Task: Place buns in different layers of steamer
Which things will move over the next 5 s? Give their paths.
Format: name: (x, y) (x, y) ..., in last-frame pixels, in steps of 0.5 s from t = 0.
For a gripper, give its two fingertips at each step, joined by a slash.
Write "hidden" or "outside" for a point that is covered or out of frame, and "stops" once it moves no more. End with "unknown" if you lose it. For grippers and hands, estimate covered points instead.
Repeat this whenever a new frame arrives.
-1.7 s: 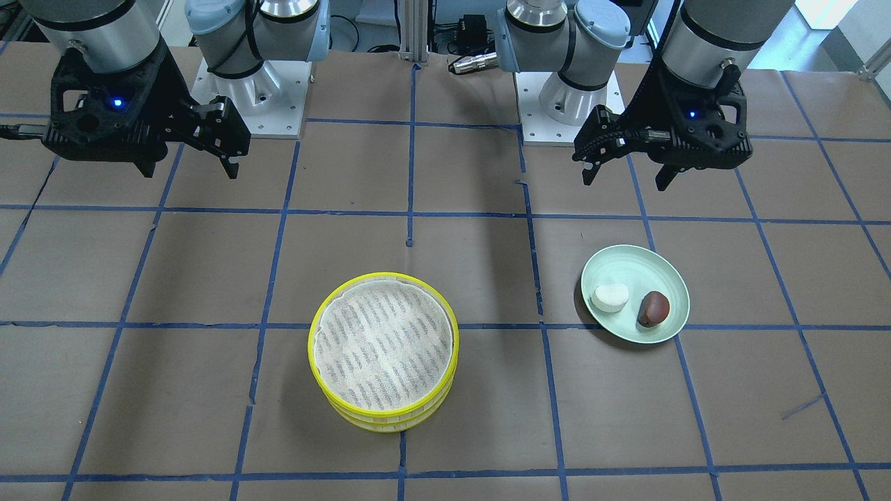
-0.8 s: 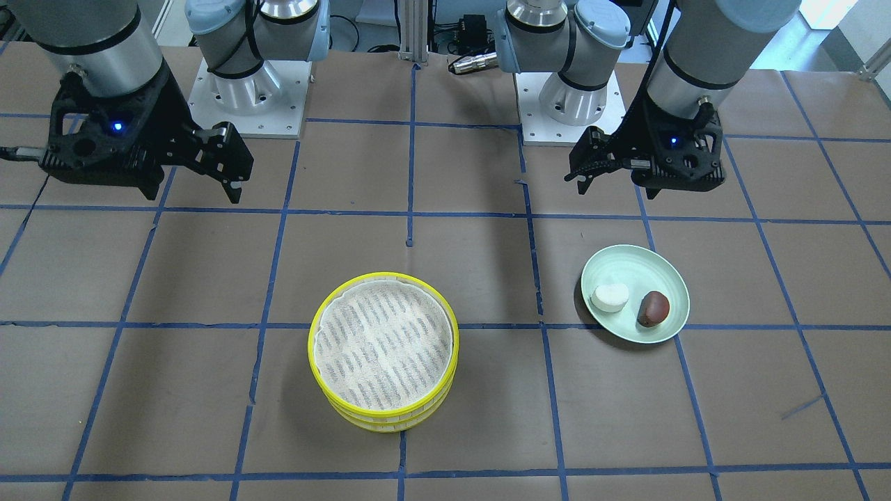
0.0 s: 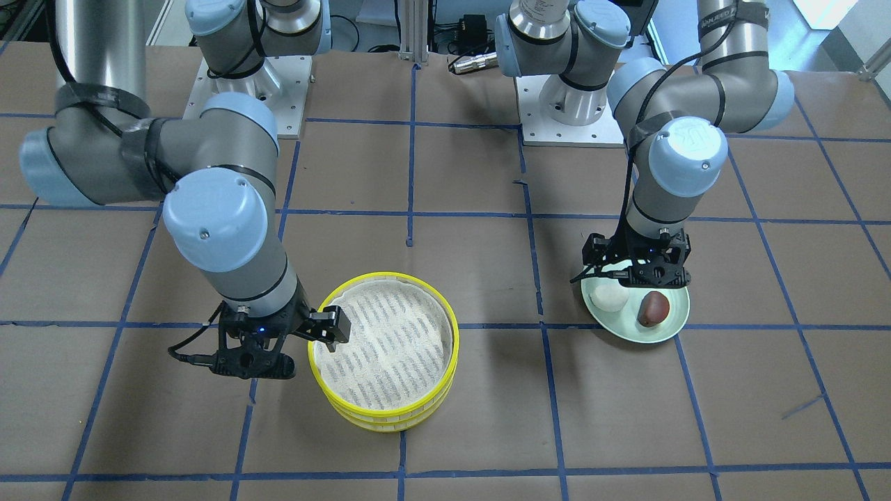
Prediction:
yellow-rimmed steamer layer: (383, 348) (377, 341) (371, 334) (341, 326) (232, 316) (169, 308) (153, 305) (152, 304) (154, 303) (155, 303) (183, 307)
white bun: (610, 296) hidden hidden hidden hidden hidden hidden (591, 288) (489, 318) (422, 359) (389, 382)
robot's left gripper: (649, 272)/(598, 271) (649, 308)/(599, 309) (645, 309)/(597, 310) (647, 306)/(599, 309) (641, 301)/(597, 303) (628, 300)/(604, 302) (631, 299)/(625, 299) (604, 278)/(598, 278) (491, 318)/(485, 318) (416, 353)/(411, 354) (429, 349)/(393, 354)
robot's right gripper: (330, 344)/(269, 341) (338, 346)/(289, 342) (318, 342)/(310, 341) (273, 318)/(267, 317) (157, 314)/(150, 314) (82, 307)/(75, 308) (73, 307)/(67, 307) (73, 306)/(66, 306) (75, 305)/(68, 305) (76, 305)/(69, 305) (82, 304)/(75, 304)

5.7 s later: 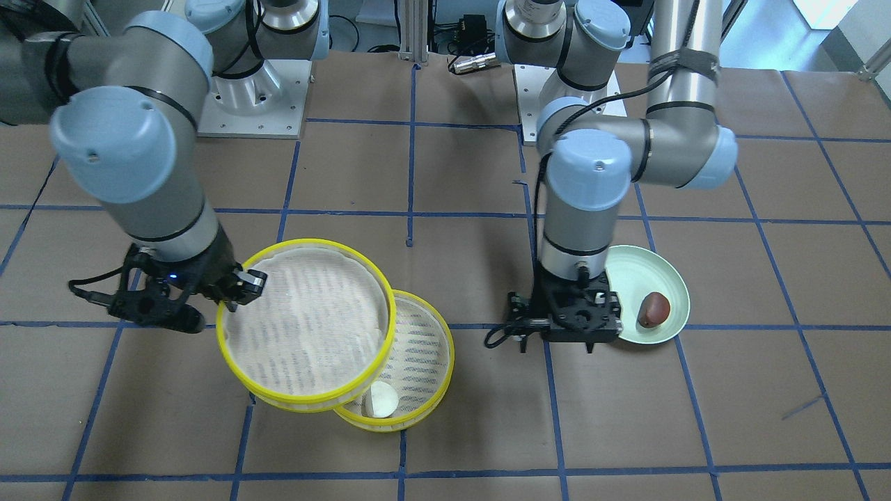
yellow-rimmed steamer layer: (306, 324) (331, 330) (356, 335) (380, 341) stops
brown bun: (653, 309) (651, 311) (649, 313) (647, 314) (652, 315) (643, 312) (599, 304) (587, 303) (578, 303) (561, 305) (490, 321)
robot's left gripper: (578, 350)/(518, 350) (676, 321)/(621, 317) (683, 313)/(633, 309) (668, 313)/(636, 310) (660, 317)/(655, 317) (650, 307)/(645, 306) (602, 301)/(597, 301) (587, 301)/(583, 301) (579, 303)/(574, 302) (571, 303)/(566, 303) (500, 313)/(496, 313)
robot's right gripper: (227, 305)/(221, 303) (303, 326)/(298, 324) (315, 323)/(310, 322) (317, 322)/(311, 321) (317, 325)/(312, 323) (317, 324)/(312, 323) (318, 324)/(313, 323) (317, 327)/(312, 326) (318, 325)/(312, 324) (320, 323)/(312, 321) (320, 328)/(282, 320)

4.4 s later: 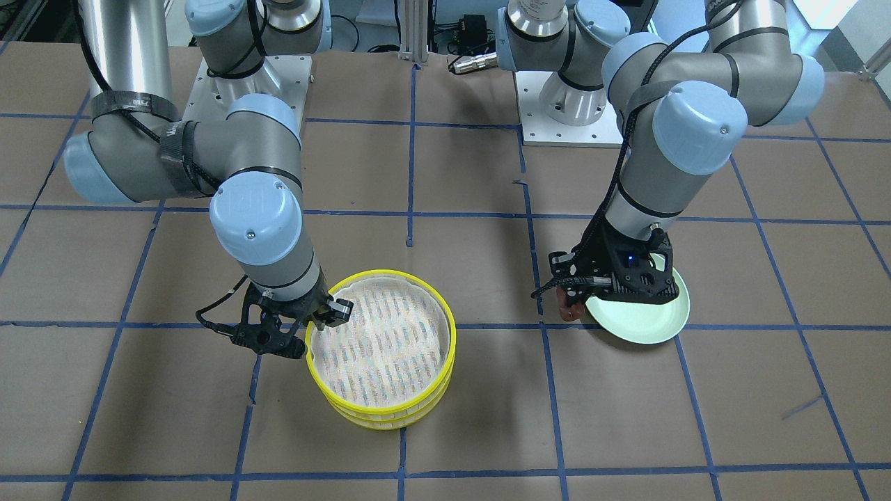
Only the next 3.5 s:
brown bun: (571, 303) (499, 319) (429, 334) (392, 333) (412, 330) (406, 348) (394, 369) (386, 383)
robot's left gripper: (573, 303)/(569, 303) (513, 310)/(509, 310) (428, 329)/(424, 330) (390, 327)/(381, 329) (412, 319)/(357, 326) (432, 325)/(372, 327) (532, 285)/(470, 277) (616, 200)/(552, 196)
robot's right gripper: (320, 324)/(312, 322) (326, 328)/(291, 320) (250, 279)/(198, 272) (230, 171)/(166, 169) (236, 161)/(162, 158) (235, 164)/(161, 159) (227, 168)/(152, 161) (224, 172)/(149, 165)

